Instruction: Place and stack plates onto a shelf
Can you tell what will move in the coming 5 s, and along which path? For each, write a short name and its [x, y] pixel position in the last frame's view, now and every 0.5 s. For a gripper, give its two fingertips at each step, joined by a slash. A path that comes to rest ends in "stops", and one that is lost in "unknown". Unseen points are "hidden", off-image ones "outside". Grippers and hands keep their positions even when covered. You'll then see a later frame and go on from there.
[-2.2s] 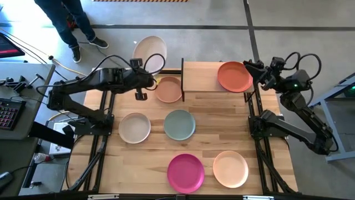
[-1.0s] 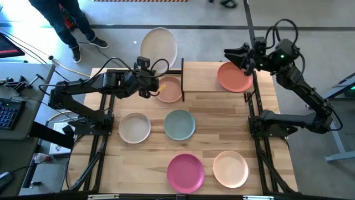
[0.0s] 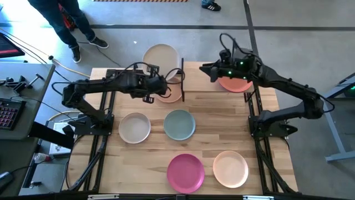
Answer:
white plate: [161, 64] [168, 69] [174, 74] [178, 75] [179, 75] [181, 75] [183, 74] [196, 73] [212, 71] [229, 69] [239, 77]
robot's left gripper: [156, 80]/[156, 80] [160, 86]/[160, 86] [163, 90]/[163, 90] [167, 89]/[167, 89] [167, 89]/[167, 89] [169, 89]/[168, 92] [168, 86]/[168, 91] [169, 81]/[170, 85] [164, 76]/[166, 81] [159, 72]/[161, 77] [159, 72]/[162, 77]
robot's right gripper: [200, 68]/[203, 65] [194, 69]/[198, 68] [192, 71]/[196, 70] [192, 71]/[196, 71] [195, 73]/[195, 73] [195, 74]/[196, 74] [200, 70]/[200, 70] [205, 70]/[205, 70] [222, 64]/[222, 64] [246, 69]/[246, 69] [254, 81]/[254, 81]

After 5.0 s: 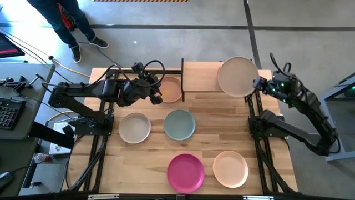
robot's left gripper: [159, 72]/[162, 77] [159, 72]/[162, 77] [158, 73]/[161, 78] [157, 73]/[160, 78] [156, 71]/[159, 76] [156, 71]/[159, 76] [156, 71]/[159, 76] [156, 71]/[159, 76] [157, 78]/[160, 83] [159, 92]/[162, 96] [160, 97]/[162, 101]
robot's right gripper: [254, 81]/[254, 81] [255, 83]/[255, 83] [257, 86]/[257, 86] [253, 84]/[253, 84] [251, 84]/[251, 84] [251, 81]/[252, 82] [248, 82]/[250, 84] [247, 87]/[249, 89] [241, 89]/[242, 90] [229, 100]/[231, 101] [215, 119]/[216, 118]

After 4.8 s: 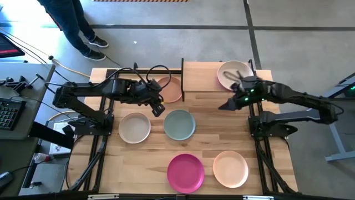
magenta plate: [186, 173] [186, 173] [186, 173] [186, 173] [186, 173] [187, 173] [187, 172] [185, 172] [186, 171] [190, 163] [199, 144]
robot's right gripper: [218, 109]/[220, 109] [207, 131]/[209, 130] [197, 152]/[199, 151] [197, 158]/[198, 156] [198, 162]/[199, 160] [197, 162]/[199, 160] [198, 160]/[198, 160] [197, 161]/[197, 161] [198, 159]/[198, 159] [202, 153]/[202, 153] [214, 133]/[214, 133]

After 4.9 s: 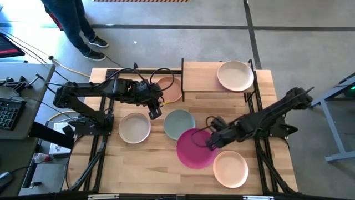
magenta plate: [197, 148] [207, 125] [220, 108] [238, 82] [252, 61] [251, 62] [246, 61] [246, 62] [242, 65] [238, 67] [235, 70]
robot's left gripper: [159, 98]/[161, 102] [159, 98]/[160, 102] [159, 98]/[161, 102] [159, 97]/[161, 102] [162, 84]/[164, 89] [162, 75]/[164, 79] [163, 70]/[166, 74] stops
robot's right gripper: [211, 137]/[211, 137] [224, 117]/[224, 117] [237, 104]/[237, 104] [258, 84]/[258, 84] [266, 71]/[266, 71] [267, 71]/[267, 71] [262, 70]/[262, 70] [259, 74]/[259, 74] [254, 76]/[254, 76] [250, 77]/[250, 77] [249, 78]/[249, 78]

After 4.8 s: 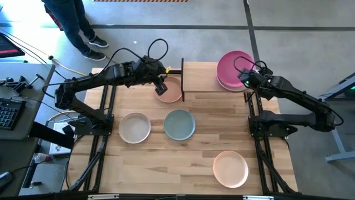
magenta plate: [236, 69] [234, 71] [233, 72] [232, 73] [231, 73] [230, 74] stops
robot's right gripper: [249, 78]/[249, 78] [248, 79]/[248, 79] [247, 80]/[247, 80] [247, 80]/[247, 80] [245, 81]/[245, 81] [246, 80]/[246, 80] [246, 81]/[246, 81] [245, 81]/[245, 81] [245, 80]/[247, 82] [245, 78]/[247, 80] [234, 77]/[236, 78]

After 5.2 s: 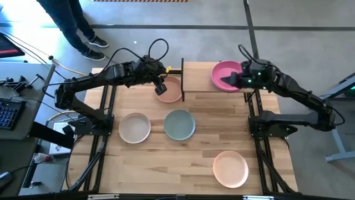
robot's left gripper: [164, 71]/[166, 75] [166, 69]/[168, 74] [166, 69]/[169, 73] [166, 69]/[169, 73] [166, 69]/[169, 73] [166, 69]/[169, 73] [159, 76]/[161, 80] [153, 93]/[154, 97] [158, 99]/[158, 104] stops
robot's right gripper: [221, 79]/[222, 80] [204, 93]/[206, 93] [201, 87]/[204, 87] [205, 83]/[209, 83] [208, 85]/[211, 85] [214, 85]/[218, 84] [207, 89]/[210, 88] [201, 101]/[204, 99] stops

